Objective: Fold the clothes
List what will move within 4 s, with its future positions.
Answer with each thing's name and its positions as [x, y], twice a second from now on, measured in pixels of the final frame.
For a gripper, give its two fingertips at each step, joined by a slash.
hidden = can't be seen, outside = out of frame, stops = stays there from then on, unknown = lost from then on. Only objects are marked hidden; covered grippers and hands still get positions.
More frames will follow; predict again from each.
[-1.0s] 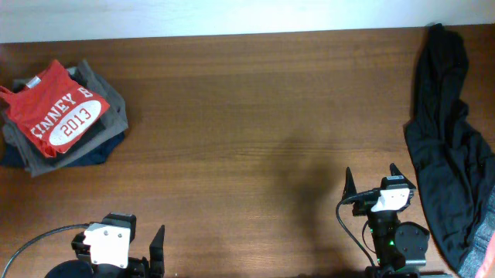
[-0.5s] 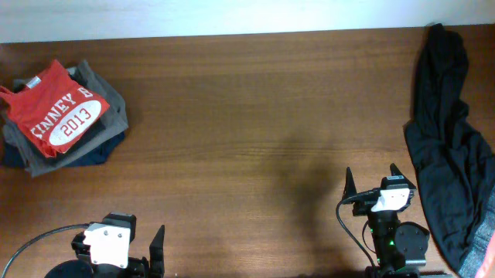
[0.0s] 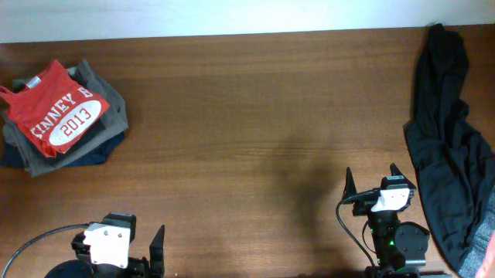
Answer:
robot's left gripper: [112, 223]/[163, 230] [128, 196]/[173, 202] [130, 170]/[175, 176] [126, 178]/[169, 179] stops

